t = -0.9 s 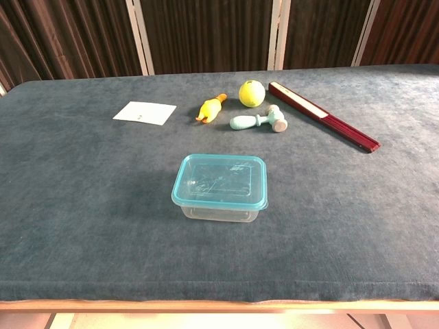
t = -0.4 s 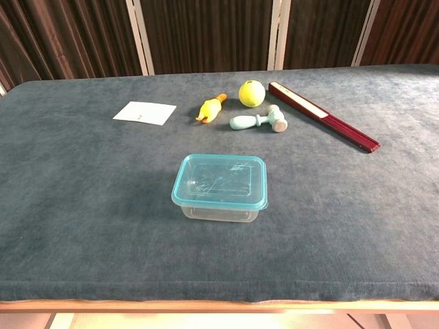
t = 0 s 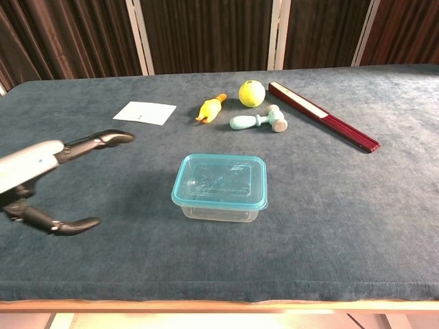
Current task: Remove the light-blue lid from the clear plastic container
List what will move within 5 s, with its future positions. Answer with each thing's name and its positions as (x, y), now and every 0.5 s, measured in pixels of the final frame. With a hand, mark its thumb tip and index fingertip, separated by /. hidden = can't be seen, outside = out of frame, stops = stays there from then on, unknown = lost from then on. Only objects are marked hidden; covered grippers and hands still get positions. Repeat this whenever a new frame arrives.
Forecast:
light-blue lid: (221, 181) (221, 181) (221, 180) (222, 178) (223, 180) (222, 191) (225, 194) (226, 192) (224, 191) stops
clear plastic container: (220, 191) (220, 191) (220, 190) (222, 188) (222, 190) (222, 200) (224, 202) (226, 201) (223, 201) stops
left robot hand: (100, 221)/(135, 138) (184, 212)/(210, 141) (198, 212)/(223, 147) (205, 210)/(230, 147) (208, 214)/(232, 152) (207, 226)/(232, 157) (210, 229)/(234, 158) (212, 228)/(235, 158) (209, 227)/(232, 159) stops
right robot hand: outside outside outside outside outside outside outside (300, 223)/(273, 187) (274, 223)/(257, 195) (263, 226)/(249, 200) (260, 225)/(245, 199)

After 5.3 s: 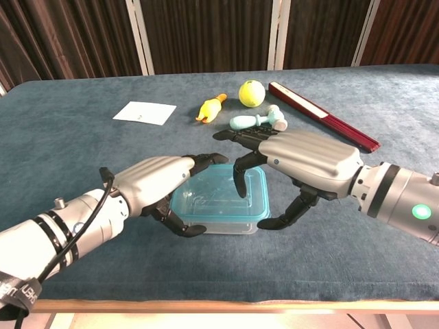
light-blue lid: (221, 192) (219, 190) (217, 188) (218, 187) (219, 188) (216, 188) (216, 185) (217, 178) (216, 164) (220, 143) (273, 122)
clear plastic container: (221, 202) (219, 200) (218, 199) (219, 202) (221, 206) (219, 203) (219, 199) (218, 192) (213, 184) (207, 197) (207, 198)
left robot hand: (206, 229)/(228, 160) (205, 228)/(227, 160) (203, 227)/(224, 159) (202, 231)/(224, 163) (201, 235)/(227, 165) (200, 231)/(225, 159) (200, 226)/(224, 153) (199, 219)/(223, 144) (198, 209)/(221, 137) (186, 188)/(206, 120) (133, 156)/(148, 86)
right robot hand: (257, 225)/(243, 197) (255, 219)/(242, 191) (255, 210)/(242, 180) (254, 198)/(241, 170) (248, 190)/(239, 170) (240, 190)/(242, 177) (241, 188)/(248, 176) (241, 182)/(250, 172) (241, 170)/(250, 165) (244, 159)/(254, 152) (287, 134)/(297, 128)

